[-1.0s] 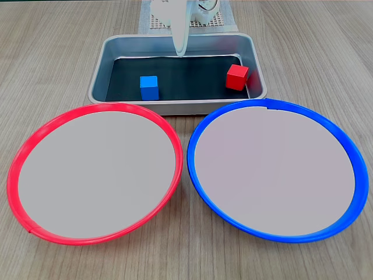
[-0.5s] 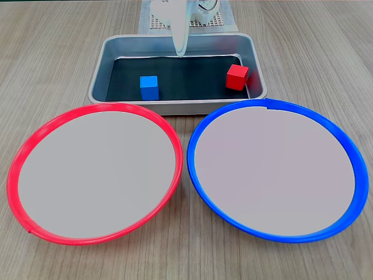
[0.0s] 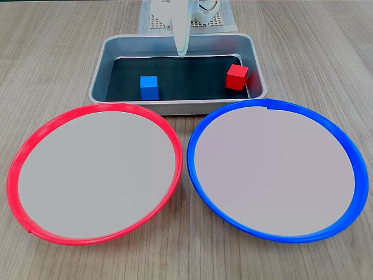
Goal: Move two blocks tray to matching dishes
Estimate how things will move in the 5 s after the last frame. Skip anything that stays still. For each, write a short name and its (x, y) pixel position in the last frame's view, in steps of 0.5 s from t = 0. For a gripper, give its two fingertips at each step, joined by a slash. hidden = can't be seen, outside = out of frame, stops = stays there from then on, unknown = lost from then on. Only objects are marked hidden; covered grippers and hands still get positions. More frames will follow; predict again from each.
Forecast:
blue cube: (149, 88) (149, 87) (149, 85) (202, 119) (291, 177) (290, 184) (289, 192) stops
red cube: (237, 78) (237, 78) (237, 78) hidden hidden hidden (237, 78) (237, 78) (238, 77) (212, 56) (114, 167)
white robot gripper: (182, 57)/(181, 52) (168, 67)/(170, 70) (153, 77)/(159, 87) (183, 102)/(207, 111) (242, 136)/(295, 141) (234, 93)/(264, 100) (227, 49)/(232, 60) (230, 68)/(229, 79) (234, 73)/(233, 80) (207, 50)/(206, 57) (108, 132)/(137, 141)

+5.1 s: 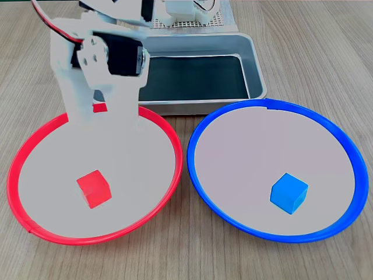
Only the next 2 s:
white robot gripper: (88, 149)/(124, 157) (151, 64)/(153, 60) (184, 39)/(182, 33) (183, 48)/(182, 43) (182, 57)/(181, 53)

